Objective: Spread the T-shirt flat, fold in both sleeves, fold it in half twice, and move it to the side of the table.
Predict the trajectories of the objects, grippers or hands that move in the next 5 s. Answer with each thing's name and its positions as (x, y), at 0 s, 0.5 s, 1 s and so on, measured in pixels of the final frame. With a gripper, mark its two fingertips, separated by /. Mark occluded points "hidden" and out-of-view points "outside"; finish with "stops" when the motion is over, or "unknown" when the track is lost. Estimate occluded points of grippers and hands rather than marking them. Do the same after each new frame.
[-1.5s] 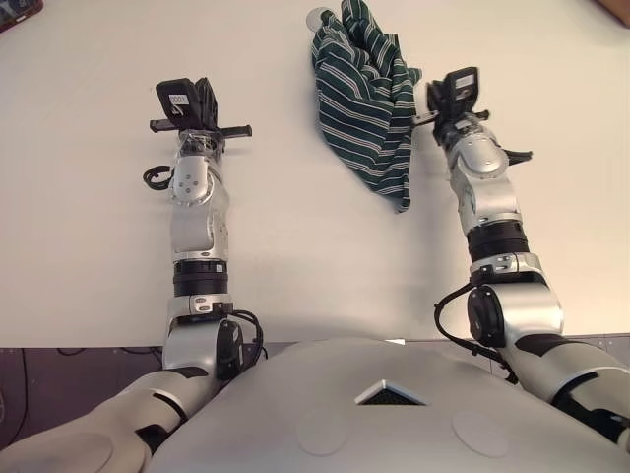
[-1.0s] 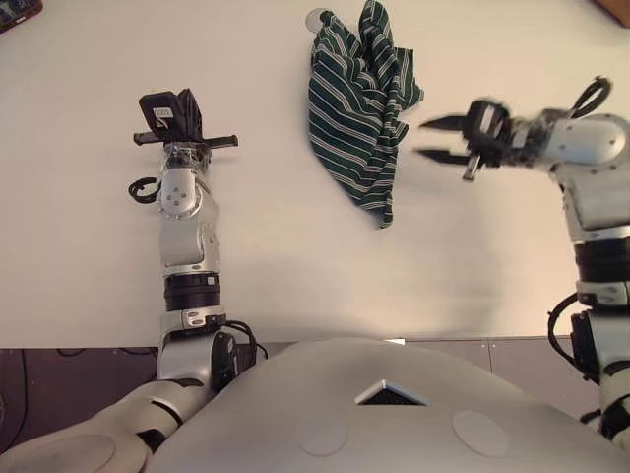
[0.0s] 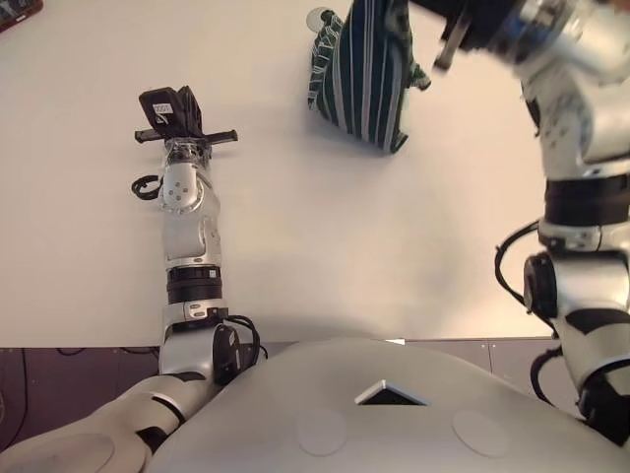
green striped T-shirt: (366, 71) (361, 80) (356, 89) (351, 98) (353, 96) (358, 65) (330, 26) (317, 21) (327, 26) (338, 123) (312, 69)
left gripper: (182, 89)/(188, 86) (241, 111)/(246, 110) (299, 133)/(303, 135) (357, 155)/(361, 160) (342, 163)/(343, 168) (275, 92)/(278, 97) (187, 0)/(193, 2) outside outside (256, 120)/(256, 131) outside
right gripper: (394, 0)/(398, 3) (387, 56)/(390, 60) (381, 112)/(382, 117) (374, 168)/(374, 173) (397, 101)/(396, 109) (433, 8)/(429, 18) outside outside outside (484, 118)/(486, 127) outside

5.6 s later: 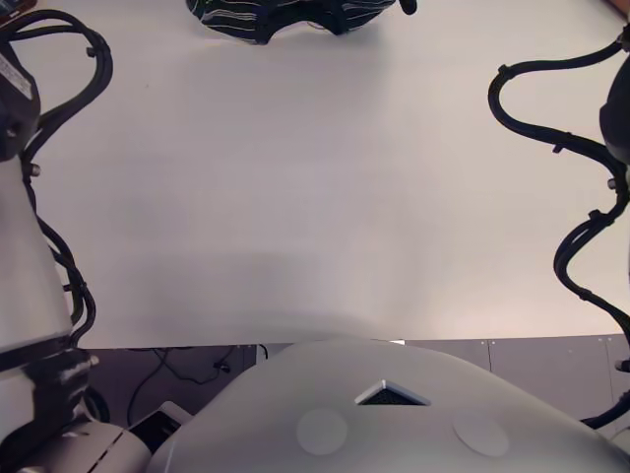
green striped T-shirt: (295, 8) (306, 34) (317, 145) (318, 147) (320, 149) (321, 152) (320, 152) (317, 153) (313, 154) stops
left gripper: outside outside (290, 266)/(287, 287) (264, 221)/(266, 235) (239, 175)/(244, 184) (213, 130)/(222, 132) (214, 123)/(222, 127) (216, 120)/(224, 124) (218, 121)/(226, 125) stops
right gripper: outside outside (406, 227)/(411, 242) (395, 177)/(398, 190) (385, 128)/(385, 137) (375, 79)/(372, 85) (398, 102)/(397, 109) (387, 106)/(387, 114) (350, 91)/(349, 98) (351, 97)/(351, 104) (353, 105)/(355, 114)

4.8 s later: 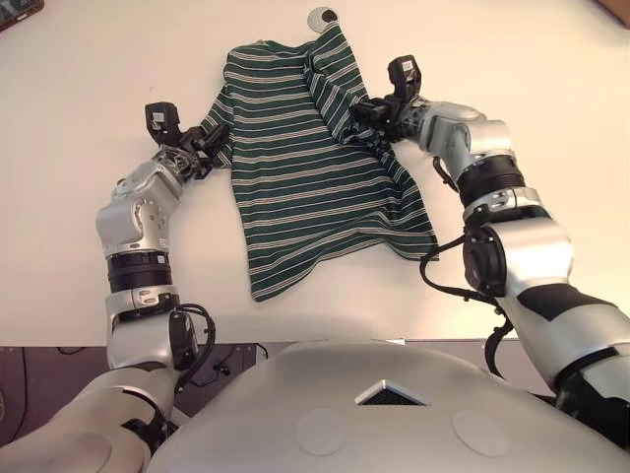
green striped T-shirt: (311, 155) (311, 155) (318, 150) (324, 147) (350, 143) (362, 141) (362, 141) (356, 142) (355, 146) stops
left gripper: (220, 124)/(228, 126) (223, 122)/(231, 125) (224, 122)/(232, 125) (226, 122)/(234, 125) (224, 123)/(232, 124) (237, 100)/(246, 102) (250, 97)/(256, 103) (252, 40)/(259, 45) (269, 52)/(278, 56) (273, 84)/(282, 87) (265, 101)/(273, 104)
right gripper: (349, 107)/(352, 117) (357, 102)/(358, 108) (412, 70)/(413, 79) (437, 65)/(438, 76) (453, 91)/(454, 99) (407, 55)/(405, 60) (373, 102)/(371, 107) (365, 120)/(364, 125) stops

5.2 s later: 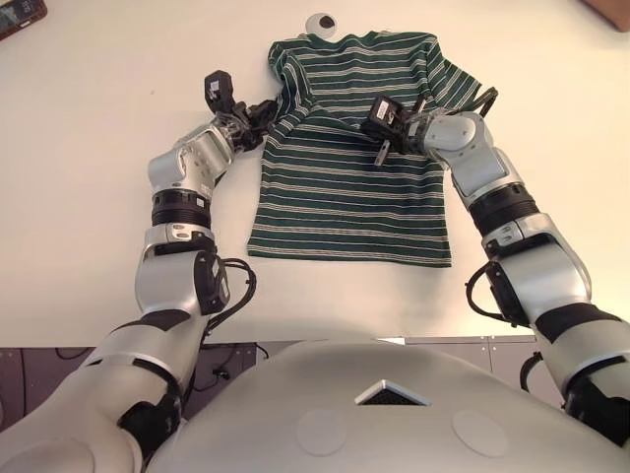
left gripper: (271, 101)/(279, 104) (272, 106)/(278, 110) (214, 112)/(219, 117) (306, 107)/(309, 112) (319, 141)/(322, 147) (294, 139)/(298, 157) (298, 206)/(299, 210) (303, 214)/(304, 218) (306, 219)/(307, 223) (307, 217)/(308, 222) (292, 204)/(294, 210)
right gripper: (361, 123)/(360, 128) (360, 122)/(359, 127) (370, 126)/(369, 131) (369, 128)/(368, 133) (370, 130)/(369, 135) (456, 95)/(457, 105) (471, 79)/(470, 89) (470, 89)/(470, 97) (459, 94)/(459, 101) (407, 85)/(406, 92) (385, 110)/(384, 121)

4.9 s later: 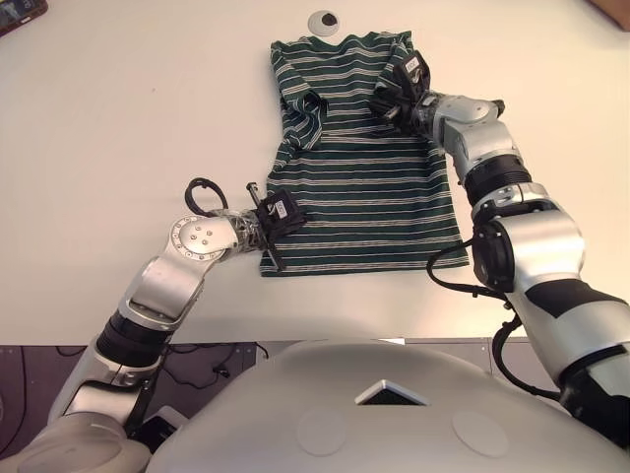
green striped T-shirt: (359, 159) (354, 158) (355, 160) (355, 160) (354, 172) (349, 115) (347, 101) (347, 101) (341, 109) (317, 144) (320, 143)
left gripper: (306, 213)/(307, 218) (235, 169)/(241, 178) (262, 230)/(262, 245) (276, 239)/(275, 247) (271, 264)/(271, 269) (250, 92)/(252, 98) (277, 76)/(278, 82) (316, 112)/(317, 118) (331, 146)/(332, 151) (274, 172)/(275, 177) (317, 193)/(317, 198)
right gripper: (370, 98)/(369, 104) (445, 160)/(445, 187) (443, 233)/(453, 252) (436, 237)/(439, 245) (452, 249)/(453, 255) (450, 54)/(449, 63) (433, 31)/(431, 39) (413, 64)/(411, 71) (390, 106)/(389, 112) (368, 152)/(367, 158) (394, 77)/(392, 82)

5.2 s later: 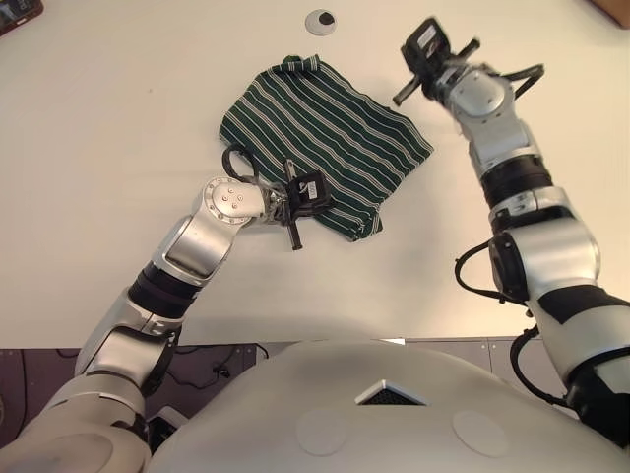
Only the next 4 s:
green striped T-shirt: (321, 143) (323, 148) (341, 170) (343, 169) (355, 164) (367, 159) (357, 133) (429, 130) (520, 132)
left gripper: (334, 201)/(334, 206) (315, 197)/(315, 202) (261, 194)/(262, 201) (232, 188)/(233, 206) (270, 166)/(271, 179) (308, 144)/(308, 153) (298, 100)/(300, 107) (260, 81)/(264, 85) (215, 68)/(220, 69)
right gripper: (405, 46)/(402, 51) (369, 138)/(369, 143) (379, 183)/(379, 192) (401, 207)/(404, 229) (425, 184)/(426, 199) (448, 162)/(448, 169) (421, 125)/(421, 133) (455, 108)/(456, 114) (505, 94)/(508, 100)

